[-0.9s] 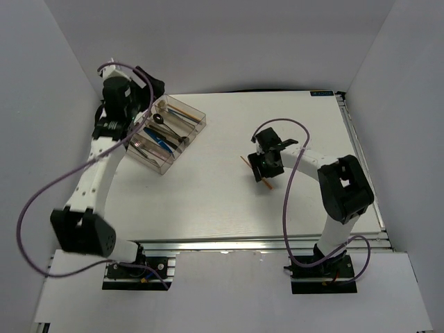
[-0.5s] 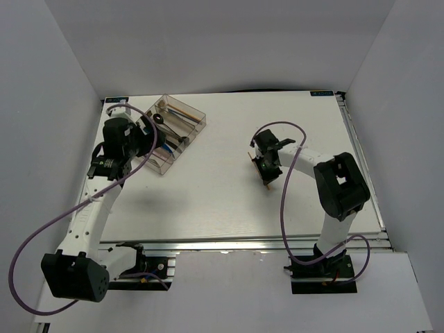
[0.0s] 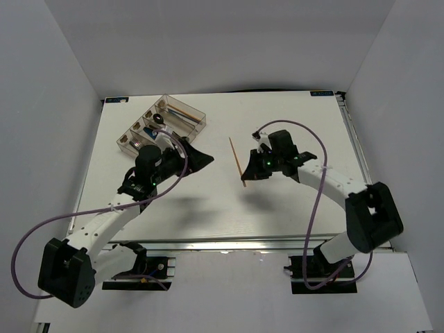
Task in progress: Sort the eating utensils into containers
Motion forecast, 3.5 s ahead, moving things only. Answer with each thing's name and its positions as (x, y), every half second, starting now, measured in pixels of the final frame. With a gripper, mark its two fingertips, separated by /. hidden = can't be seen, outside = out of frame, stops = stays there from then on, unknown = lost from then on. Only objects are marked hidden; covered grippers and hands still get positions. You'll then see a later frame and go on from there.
orange chopstick: (237, 162) (217, 161) (210, 150) (187, 113) (185, 112) stops
robot's left gripper: (199, 162)/(212, 157) (214, 156)/(222, 153) (212, 132)/(212, 132) (174, 94)/(174, 94) (176, 112)/(181, 103) (146, 93)/(164, 79) (96, 151)/(123, 138) (98, 180)/(124, 169)
robot's right gripper: (242, 178)/(242, 178) (222, 180)/(222, 180) (232, 169)/(242, 169) (250, 178)/(263, 177) (255, 184)/(269, 181) (266, 172)/(284, 170) (305, 154)/(331, 153) (324, 160)/(352, 160)

